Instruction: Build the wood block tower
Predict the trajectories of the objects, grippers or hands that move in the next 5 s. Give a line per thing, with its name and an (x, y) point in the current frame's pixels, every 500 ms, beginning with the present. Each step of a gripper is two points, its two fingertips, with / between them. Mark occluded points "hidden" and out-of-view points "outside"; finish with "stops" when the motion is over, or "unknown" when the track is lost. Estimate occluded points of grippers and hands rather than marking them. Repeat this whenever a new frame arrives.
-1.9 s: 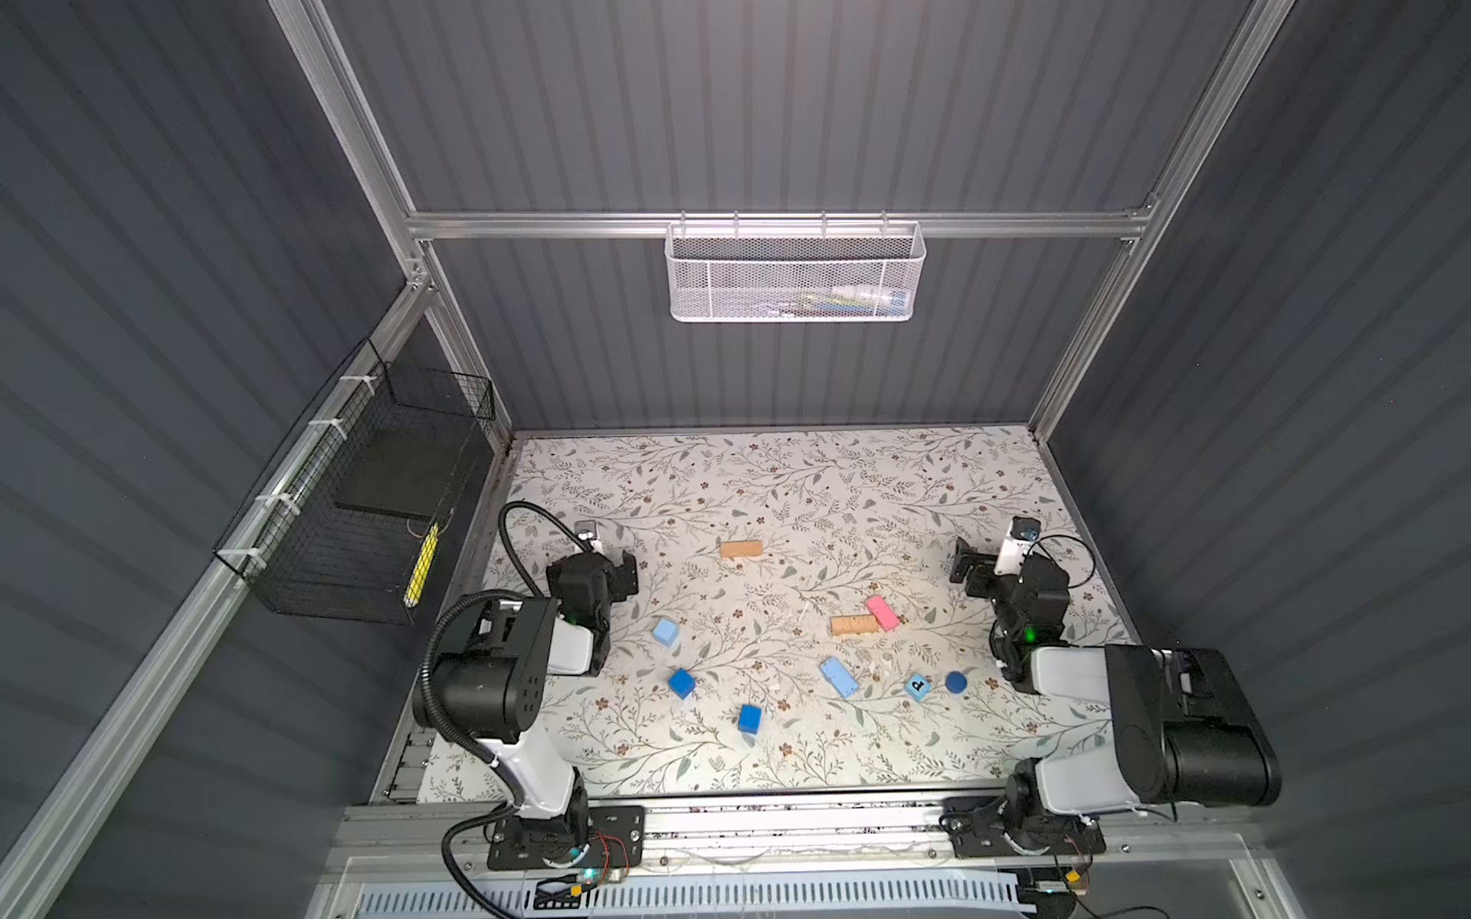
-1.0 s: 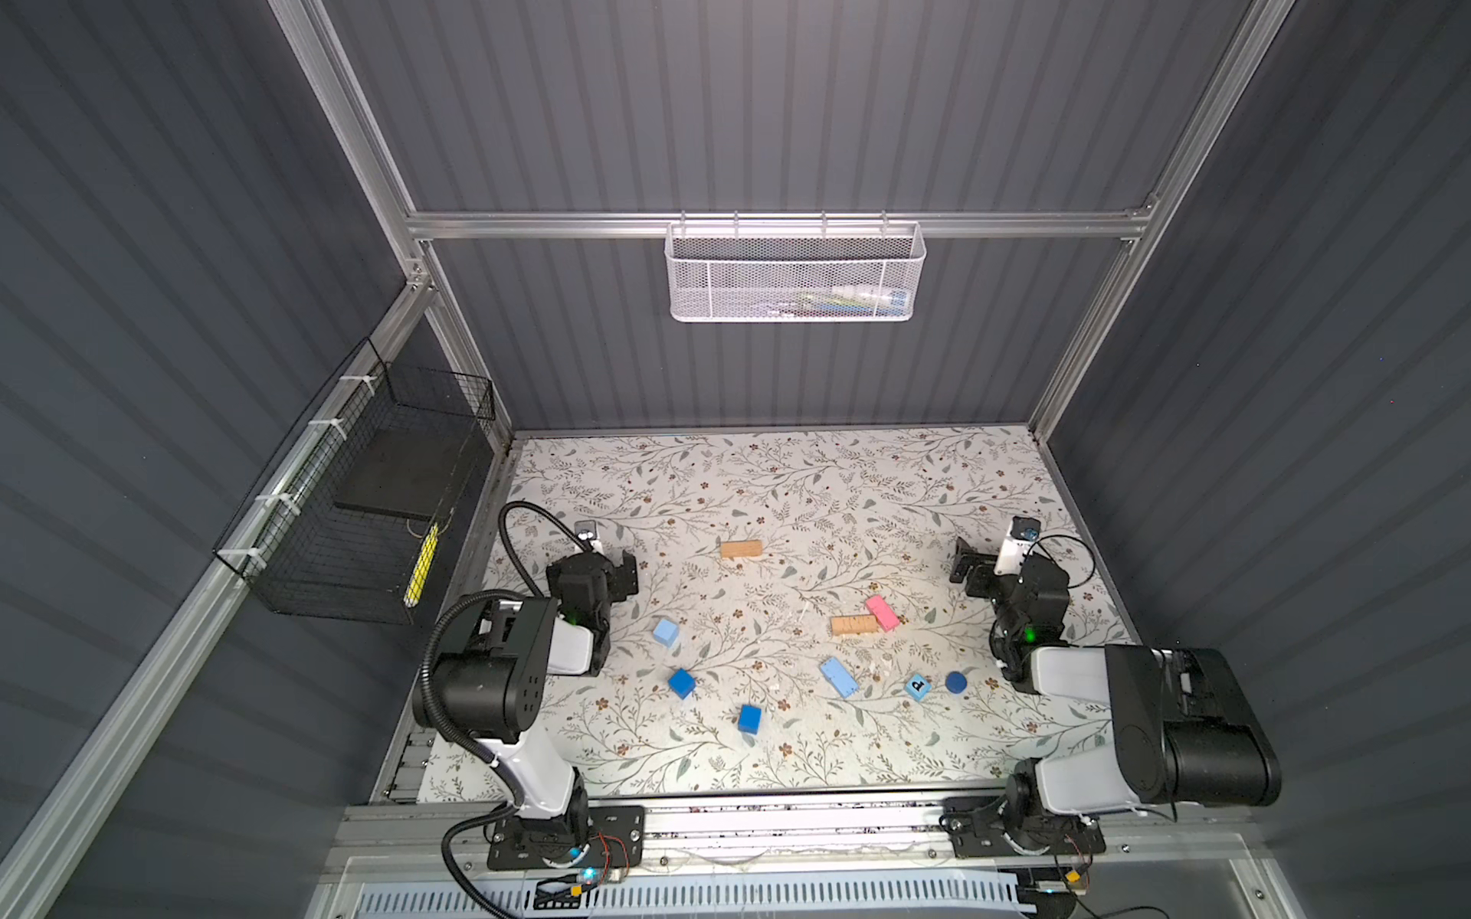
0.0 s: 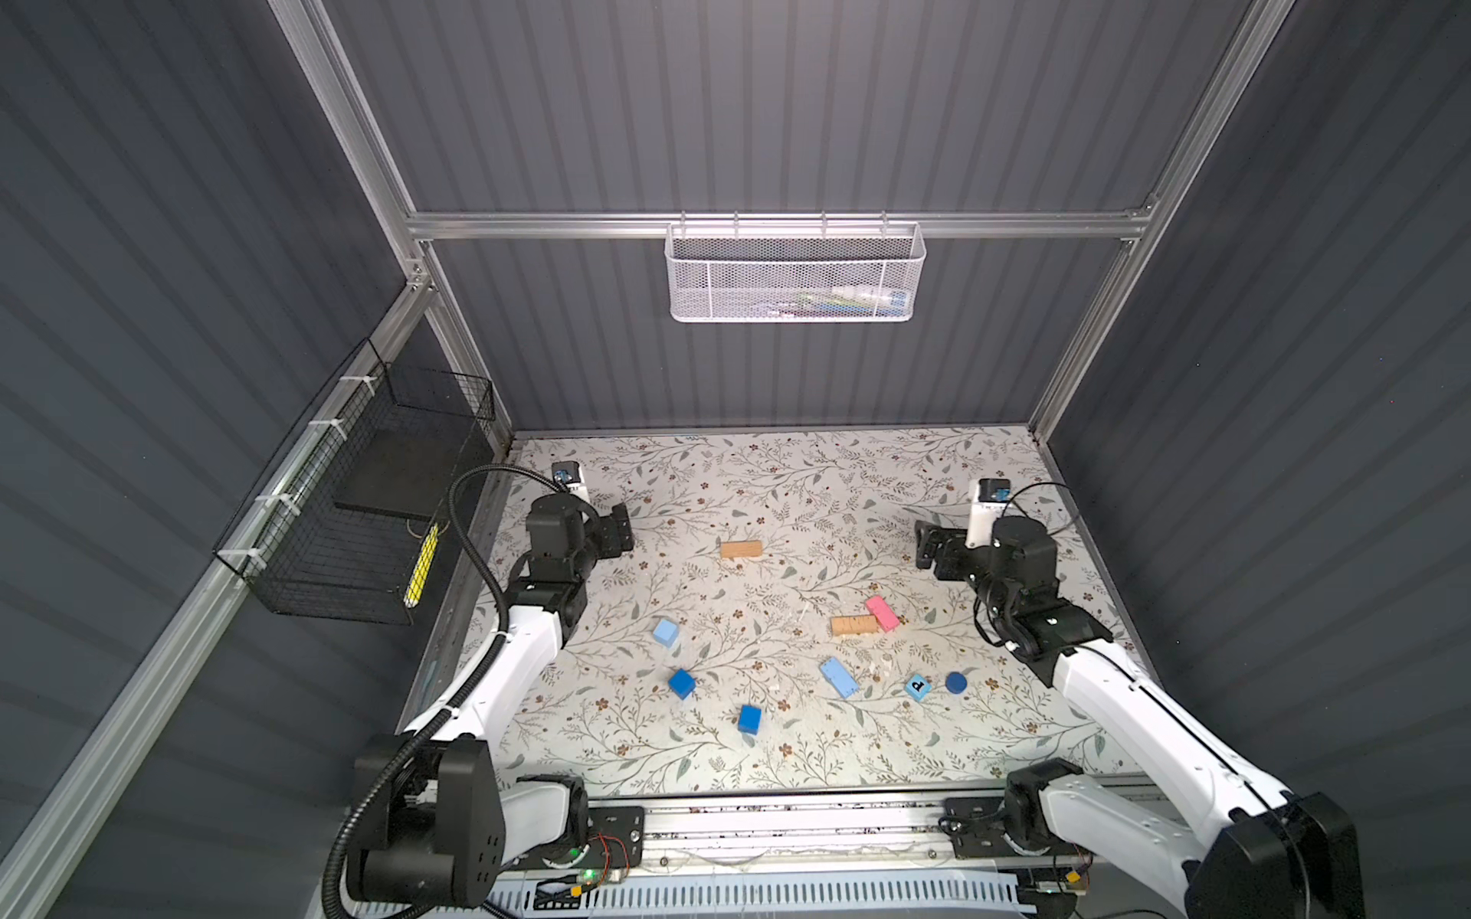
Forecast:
robot's left gripper: (574, 513)/(625, 508) (633, 540)/(680, 535) (639, 547)/(686, 542) (642, 552)/(689, 546) stops
robot's right gripper: (917, 524)/(971, 527) (830, 595)/(881, 594) (825, 621)/(877, 623) (824, 620)/(876, 624) (823, 623)/(874, 628) (826, 620)/(877, 619) (823, 624)/(872, 617) (822, 627)/(865, 617) (818, 627)/(861, 618) (817, 631)/(858, 621) (798, 611)/(839, 607)

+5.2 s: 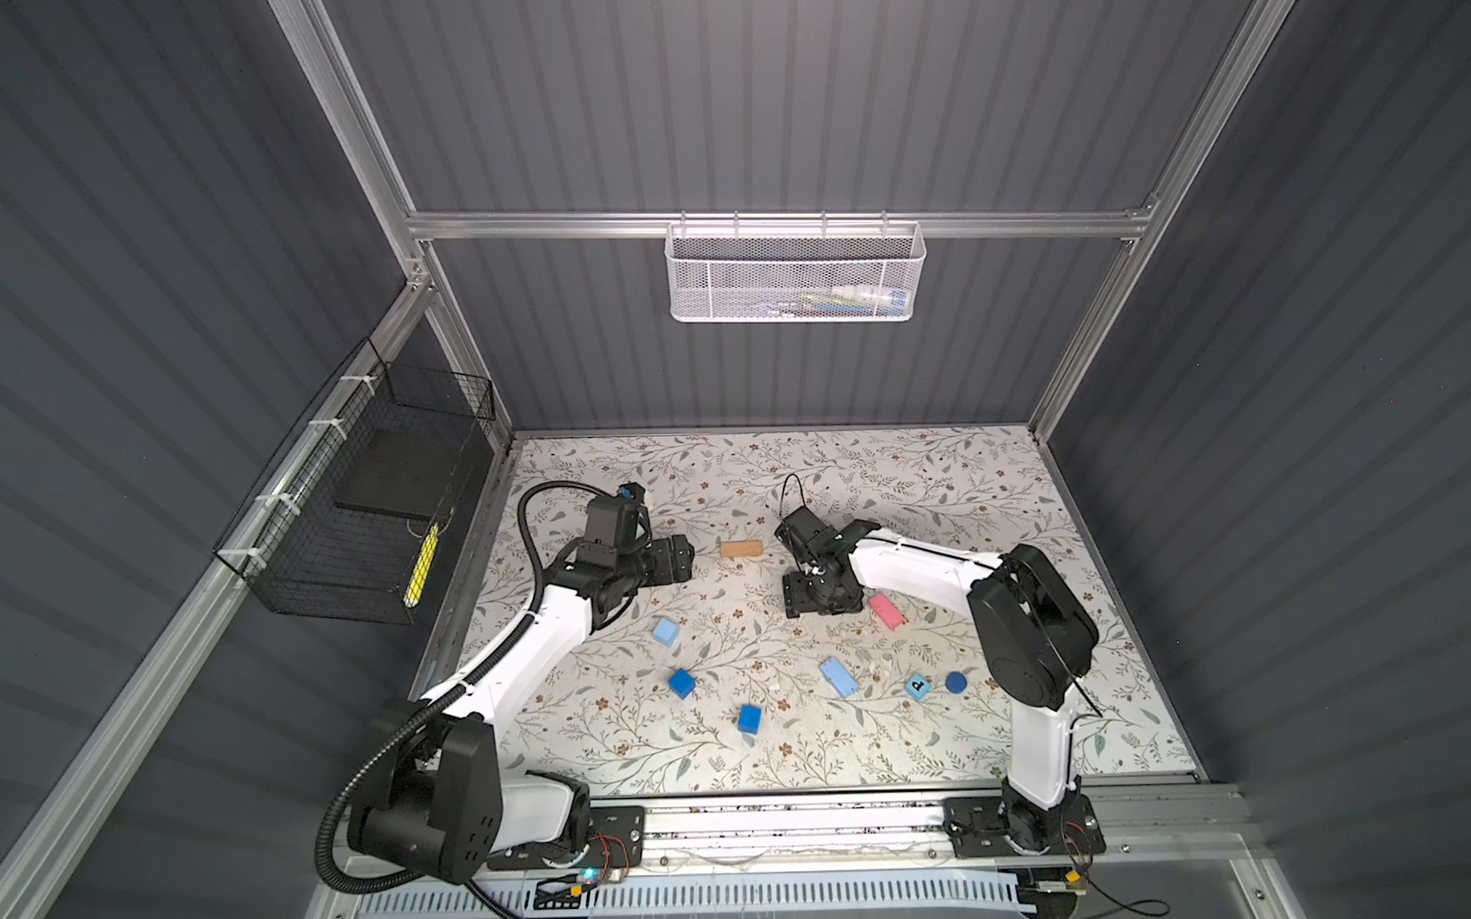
robot's left gripper: (646, 557)/(693, 552) (645, 559)/(692, 554) (645, 560)/(691, 555) (645, 560)/(691, 555) (645, 560)/(691, 555) (645, 561)/(692, 556) (647, 554)/(694, 548) (697, 538)/(742, 538) (715, 550)/(761, 554) stops
robot's right gripper: (793, 608)/(834, 605) (784, 603)/(827, 602) (777, 601)/(821, 600) (774, 601)/(822, 600) (776, 602)/(819, 599) (772, 601)/(822, 598) (768, 579)/(822, 577) (810, 571)/(866, 573) (848, 570)/(904, 579) (860, 569)/(916, 580) (868, 569)/(925, 582)

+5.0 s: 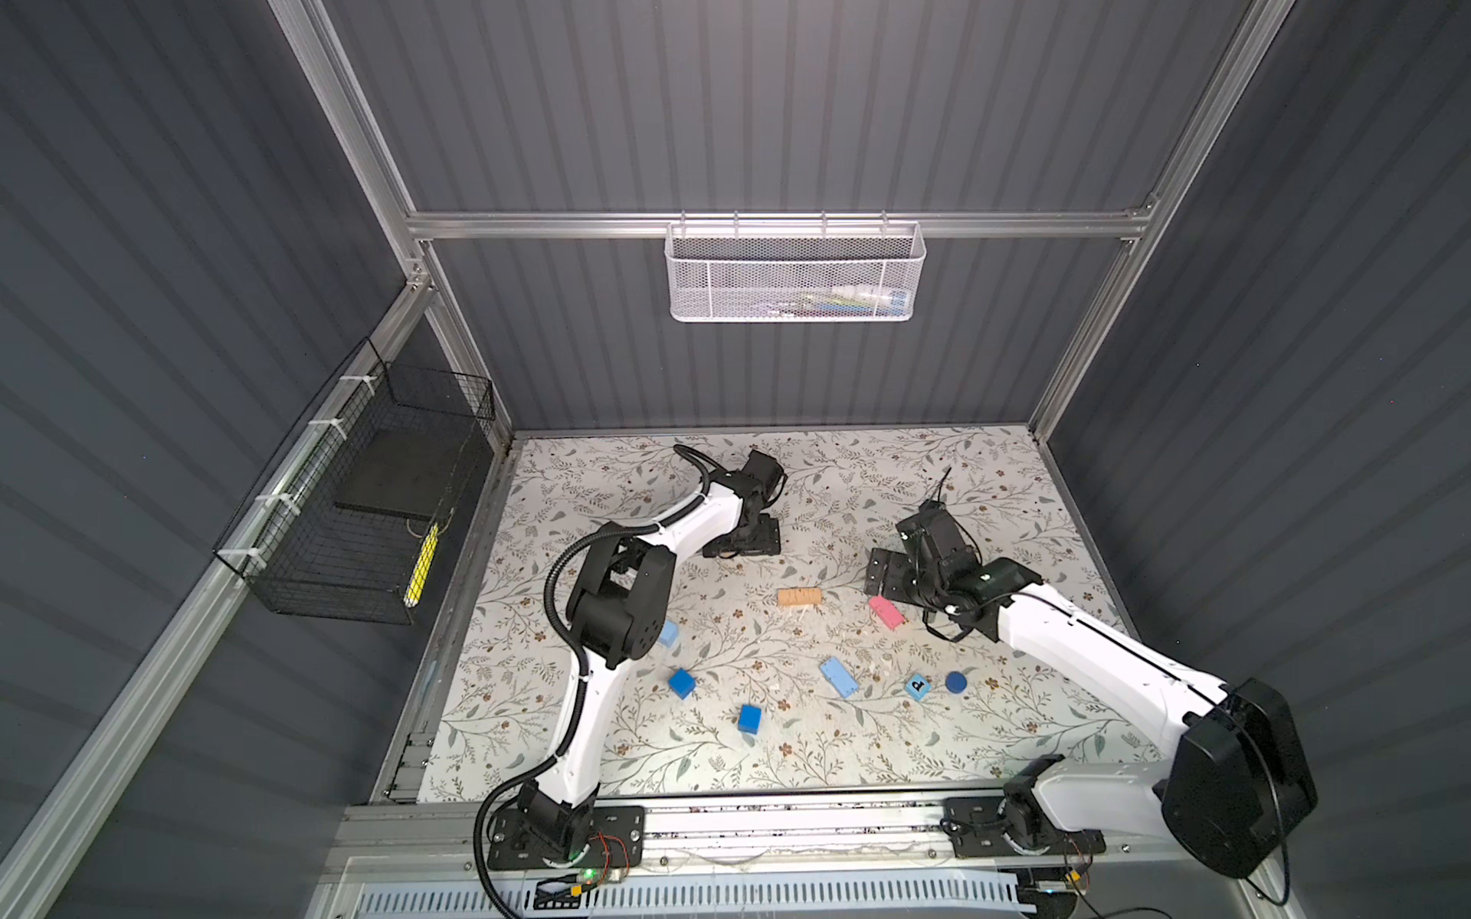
plain wood rectangular block: (740, 549) (740, 549) (740, 549) hidden hidden hidden hidden hidden (793, 581) stops
robot's left gripper: (720, 550)/(766, 548) (722, 552)/(764, 550) (724, 550)/(762, 548) (728, 556)/(766, 553) (752, 574)/(791, 571) (768, 582)/(808, 579) (773, 584)/(813, 582) (773, 586)/(821, 583) (773, 585)/(825, 583) (772, 563)/(827, 560) (714, 550)/(766, 536)
robot's right gripper: (869, 570)/(925, 582) (869, 571)/(925, 584) (871, 572)/(927, 585) (870, 576)/(925, 589) (874, 586)/(929, 600) (879, 593)/(934, 608) (879, 594)/(934, 609) (879, 594)/(934, 610) (878, 594)/(933, 610) (869, 592)/(921, 607) (835, 594)/(873, 605)

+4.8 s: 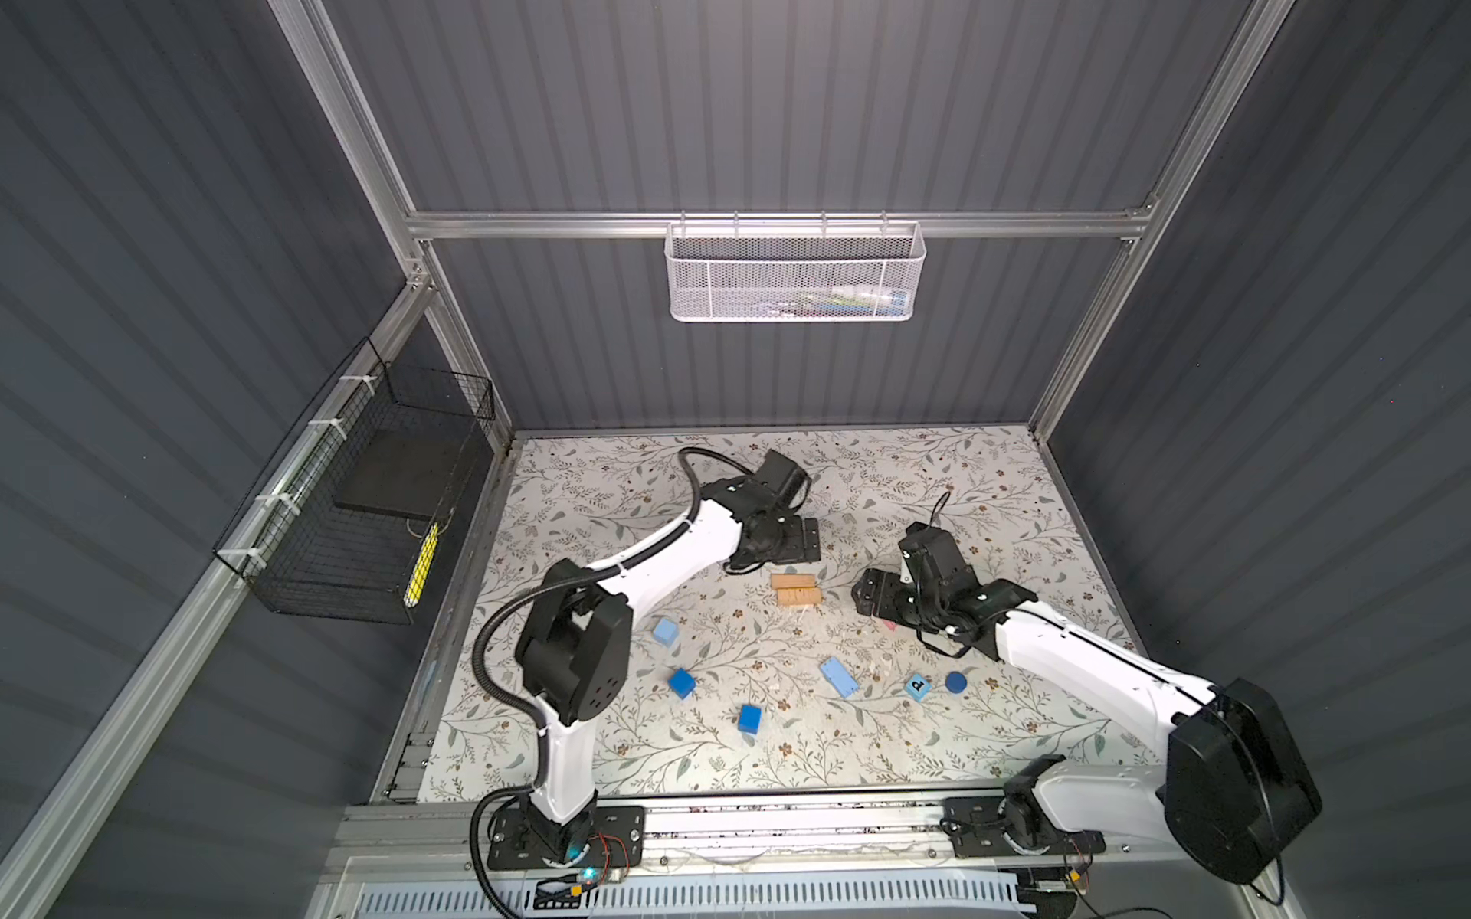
robot's left gripper: (755, 555)/(809, 549) (714, 560)/(763, 550) (718, 565)/(757, 557) stops
robot's right gripper: (853, 592)/(896, 604) (816, 588)/(845, 597) (806, 591)/(829, 599) (803, 593)/(822, 600) (802, 593)/(818, 599) (801, 593)/(817, 599) (800, 587)/(827, 598) (846, 582)/(881, 599) (873, 597)/(913, 629) (871, 593)/(909, 629) (869, 586)/(904, 622)

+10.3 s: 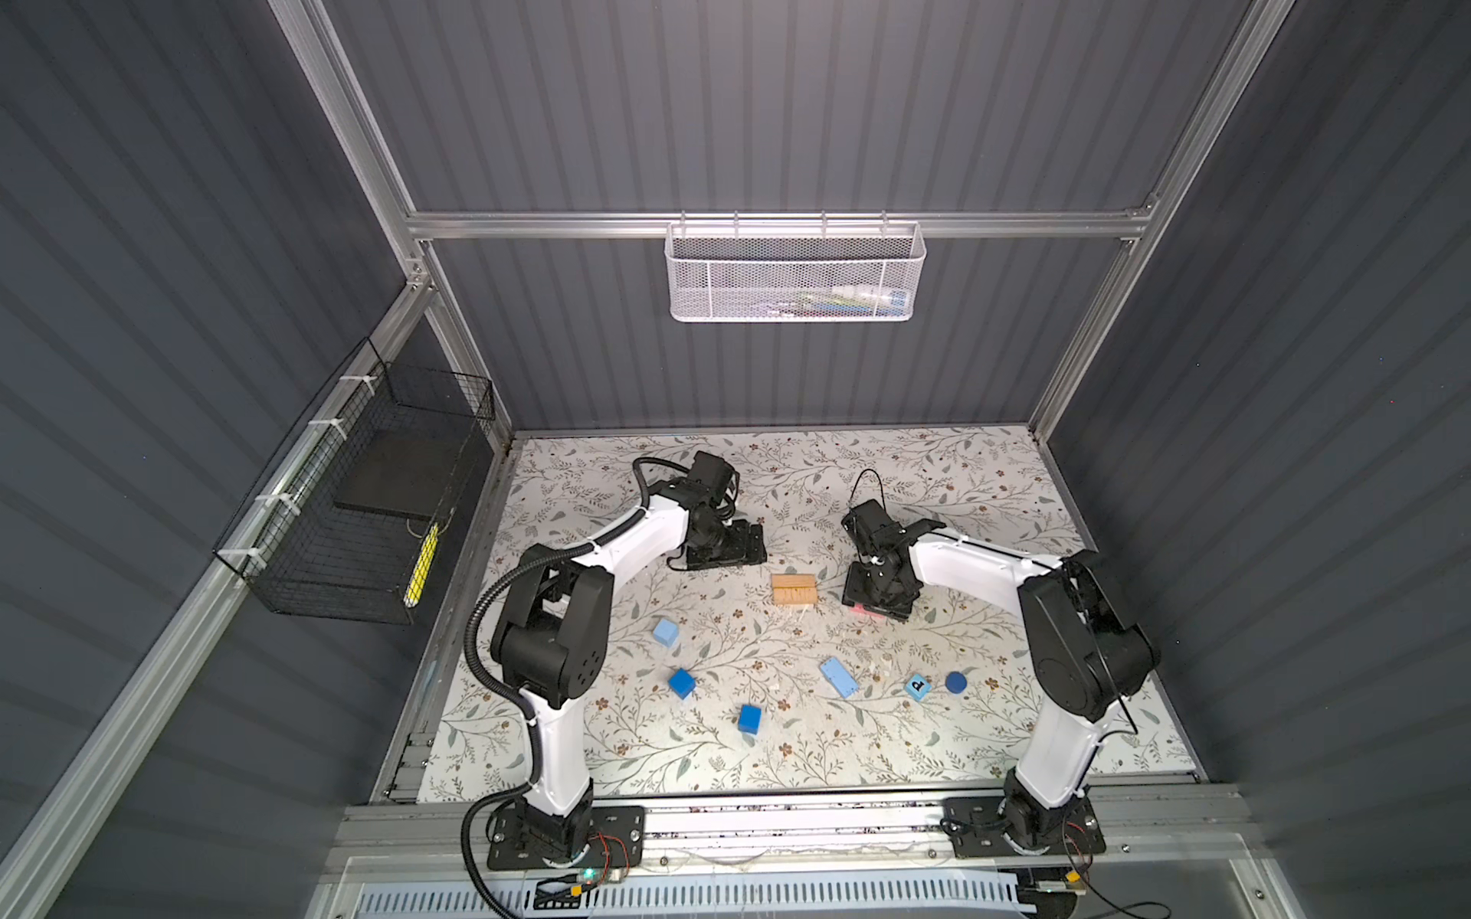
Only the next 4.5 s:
pink rectangular block: (871, 607) (865, 595) (850, 584) (810, 575) (798, 577) (796, 582) stops
robot's left gripper: (721, 563)/(765, 558) (721, 563)/(765, 558) (715, 556)/(760, 550) (683, 560)/(727, 549) stops
robot's right gripper: (851, 602)/(883, 611) (852, 601)/(884, 609) (832, 578)/(865, 584) (790, 575)/(822, 577) (777, 578)/(809, 579) stops

